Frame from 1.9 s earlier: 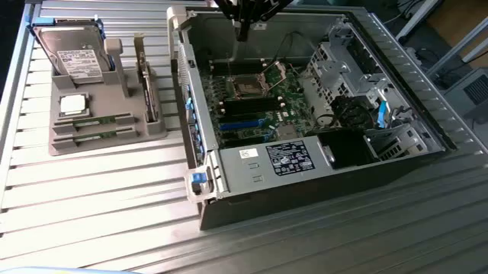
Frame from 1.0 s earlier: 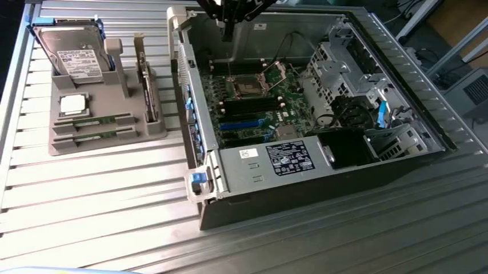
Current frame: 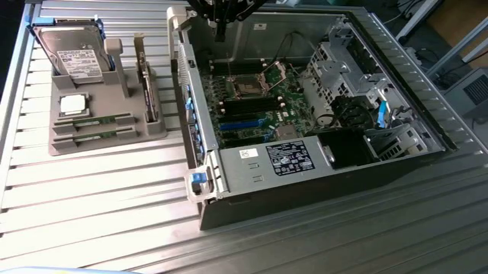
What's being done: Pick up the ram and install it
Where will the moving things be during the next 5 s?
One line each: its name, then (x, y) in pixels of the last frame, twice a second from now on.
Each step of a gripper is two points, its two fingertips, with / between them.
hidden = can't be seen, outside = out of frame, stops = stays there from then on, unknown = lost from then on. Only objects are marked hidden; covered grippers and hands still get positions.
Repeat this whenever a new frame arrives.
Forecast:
gripper: (221, 39)/(221, 39) (218, 39)/(217, 39) (212, 39)/(212, 39) (209, 39)/(208, 39) (204, 39)/(203, 39) (198, 39)/(198, 39) (195, 39)/(195, 39) (189, 39)/(189, 39) (184, 39)/(184, 39) (179, 40)/(179, 40) (176, 40)/(176, 40)

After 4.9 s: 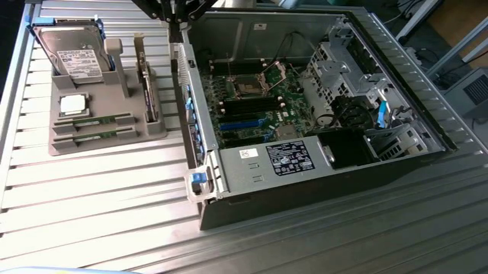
gripper: (177, 40)/(177, 40) (171, 40)/(171, 40) (166, 40)/(166, 40) (157, 40)/(157, 40) (146, 40)/(146, 40) (138, 40)/(138, 40) (130, 40)/(130, 40) (123, 40)/(122, 40) (113, 41)/(113, 41) (105, 41)/(105, 41) (101, 41)/(101, 41)

